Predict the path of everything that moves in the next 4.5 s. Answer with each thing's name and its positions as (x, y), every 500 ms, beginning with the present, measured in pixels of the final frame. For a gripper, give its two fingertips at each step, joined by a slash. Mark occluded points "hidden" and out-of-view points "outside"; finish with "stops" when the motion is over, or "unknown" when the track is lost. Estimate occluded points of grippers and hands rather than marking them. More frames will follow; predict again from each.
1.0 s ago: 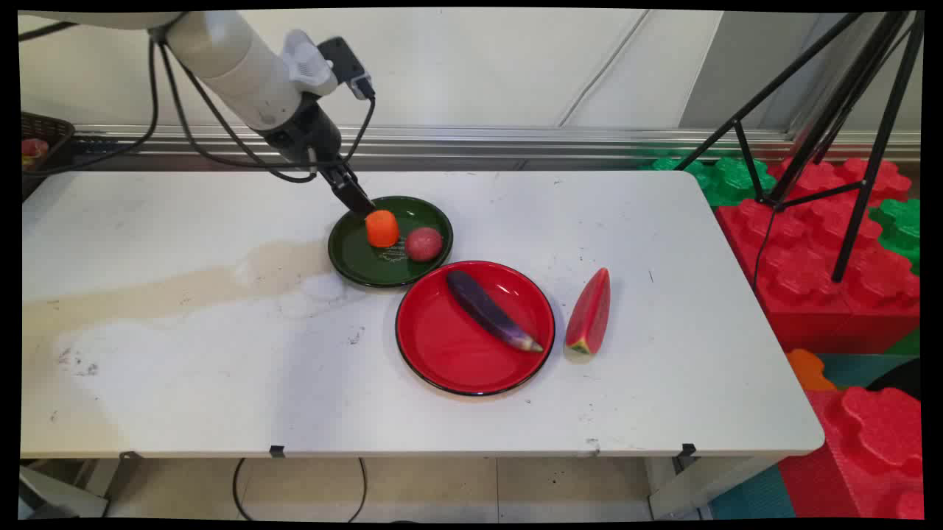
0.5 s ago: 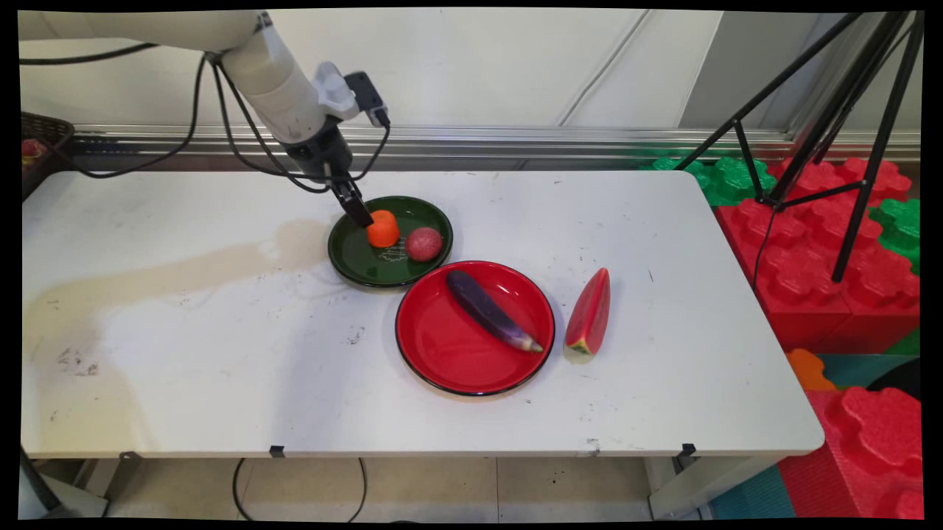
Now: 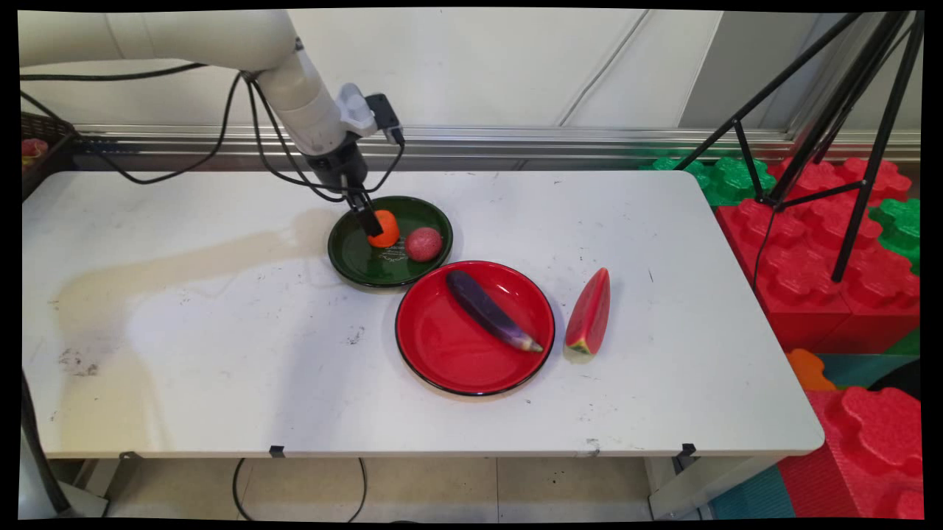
orange fruit: (382, 228) (382, 228) (381, 226) (380, 210) (375, 191) (361, 210) (344, 251) (337, 284) (337, 306) (336, 328)
black robot gripper: (376, 234)/(380, 219) (382, 237)/(384, 220) (386, 236)/(386, 219) (385, 220)/(386, 204) (380, 203)/(381, 186) (364, 225)/(368, 206) (345, 268)/(351, 246) (337, 304)/(345, 279) (337, 325)/(344, 300) (336, 346)/(344, 320)

